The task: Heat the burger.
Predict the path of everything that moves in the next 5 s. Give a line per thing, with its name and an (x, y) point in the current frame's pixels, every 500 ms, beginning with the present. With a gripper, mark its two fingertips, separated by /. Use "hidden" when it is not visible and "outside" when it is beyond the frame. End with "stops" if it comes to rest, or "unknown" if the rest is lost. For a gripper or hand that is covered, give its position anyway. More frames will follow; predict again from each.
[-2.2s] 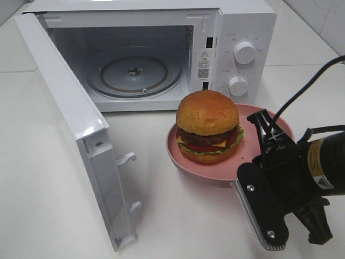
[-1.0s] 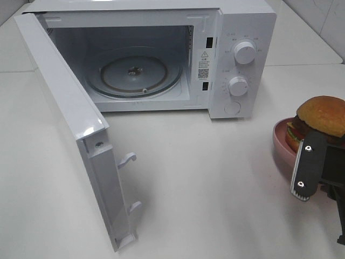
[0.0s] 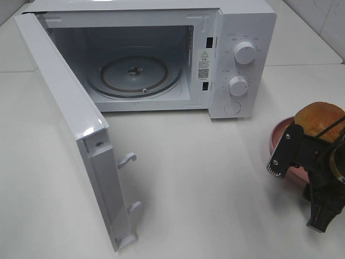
right gripper: (312, 178)/(309, 189) (305, 182)/(316, 192) (318, 178)/(327, 181) outside outside outside outside outside outside outside outside

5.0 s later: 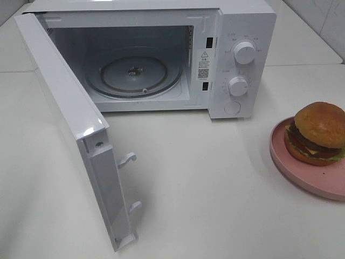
white microwave door: (75, 124) (75, 124) (75, 124) (79, 123) (97, 112) (123, 85) (125, 70) stops
left gripper: outside outside outside (36, 104)/(35, 97) (62, 98)/(61, 91) (93, 88)/(93, 81) (130, 70)/(130, 63) (168, 66)/(167, 60) (159, 91)/(157, 88) (147, 99)/(144, 99) (84, 40)/(80, 40)

